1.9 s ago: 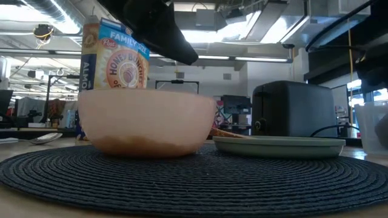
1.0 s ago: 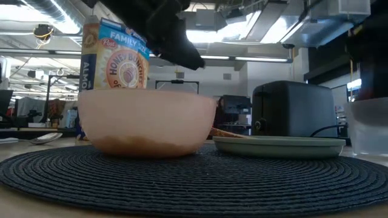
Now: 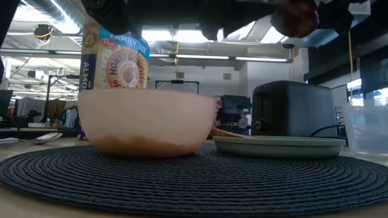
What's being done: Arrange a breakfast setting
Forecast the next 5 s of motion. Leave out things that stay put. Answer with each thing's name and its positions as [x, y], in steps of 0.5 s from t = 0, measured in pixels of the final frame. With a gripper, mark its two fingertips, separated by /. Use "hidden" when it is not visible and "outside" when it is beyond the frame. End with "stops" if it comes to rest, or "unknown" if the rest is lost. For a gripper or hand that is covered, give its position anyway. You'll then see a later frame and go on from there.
red apple: [295, 17] [299, 21] [294, 35] [288, 39] [284, 32] [284, 30] [285, 33] [285, 32] [284, 29] [282, 27] [279, 45]
robot's left gripper: [262, 1]/[273, 13] [263, 4]/[279, 10] [265, 20]/[279, 1] [273, 9]/[277, 1] [276, 7]/outside [278, 13]/[281, 5] [293, 19]/[296, 11] [292, 21]/[295, 15] [294, 16]/[294, 15] [291, 6]/[291, 6] [290, 14]/[290, 14]
robot's right gripper: [290, 1]/[292, 28] outside/[290, 23] [295, 31]/[289, 40] [287, 36]/[283, 42] [284, 27]/[279, 33] [284, 26]/[278, 32] [285, 27]/[279, 35] [283, 24]/[278, 33] [281, 22]/[278, 31] [280, 20]/[278, 31] [282, 1]/[275, 26]

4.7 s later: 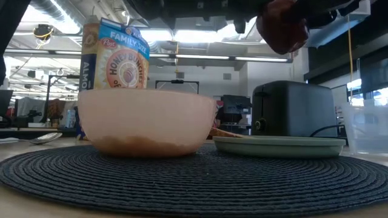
red apple: [282, 26] [277, 58] [282, 90] [294, 111] [294, 114] [293, 120] [297, 122] stops
robot's left gripper: [291, 4]/[291, 4] [287, 25]/[287, 25] [292, 66]/[292, 66] [312, 84]/[312, 84] [312, 86]/[312, 86] [310, 96]/[311, 96] [307, 91]/[313, 87] [275, 51]/[279, 45] [142, 39]/[144, 31] [41, 114]/[49, 114] [4, 147]/[18, 148]
robot's right gripper: [280, 16]/[277, 29] outside/[280, 21] outside outside outside outside outside outside/[303, 7] [281, 18]/[290, 31] [269, 22]/[280, 38] [269, 22]/[280, 38]

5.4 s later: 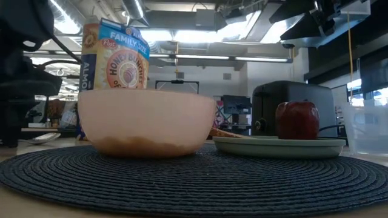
metal spoon with pale handle: [25, 140] [47, 132] [81, 127] [80, 141] [78, 140] [76, 139] [75, 139] [73, 147] stops
robot's left gripper: [5, 152]/[13, 153] [38, 140]/[39, 140] [124, 117]/[126, 116] [123, 141]/[125, 139] [128, 135]/[131, 133] [114, 138]/[116, 136] [107, 141]/[114, 137] [98, 117]/[105, 112] [4, 4]/outside outside outside
robot's right gripper: [269, 22]/[280, 38] [270, 22]/[281, 39] [268, 27]/[279, 41] [268, 28]/[279, 43] [269, 28]/[278, 43] [270, 27]/[279, 46] [272, 28]/[279, 47] [270, 34]/[278, 51] [269, 35]/[278, 50] [271, 40]/[281, 52] [266, 46]/[278, 56]

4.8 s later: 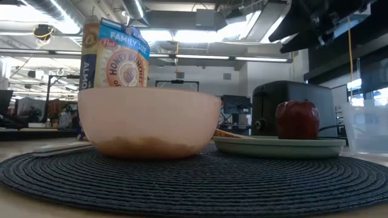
faceted orange-pink tumbler: hidden hidden hidden hidden [90, 62] [158, 72] [168, 84] [179, 97] [184, 102] stops
robot's left gripper: outside outside outside outside [88, 50]/[88, 50] [147, 59]/[147, 59] [182, 75]/[182, 75] [182, 91]/[183, 90] [182, 86]/[184, 84] [182, 42]/[183, 38] outside
robot's right gripper: [269, 40]/[280, 51] [266, 48]/[277, 59] [267, 49]/[278, 60] [269, 51]/[279, 60] [265, 40]/[275, 50] [267, 44]/[280, 53] [280, 58]/[297, 62] [284, 62]/[300, 66] [283, 61]/[299, 66] [269, 56]/[282, 65] outside

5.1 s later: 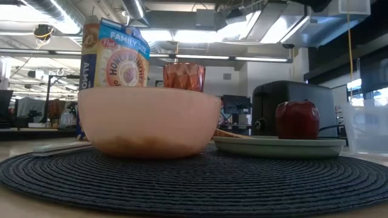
robot's left gripper: outside outside outside [137, 22]/[135, 15] [120, 37]/[117, 31] [116, 40]/[112, 35] [116, 46]/[114, 44] [113, 51]/[113, 51] [97, 45]/[97, 45] [95, 51]/[95, 51] [96, 52]/[96, 52]
robot's right gripper: outside outside outside [297, 15]/[287, 35] [306, 33]/[296, 51] [309, 49]/[297, 67] [307, 53]/[298, 69] [303, 61]/[302, 62] [305, 61]/[305, 61] stops

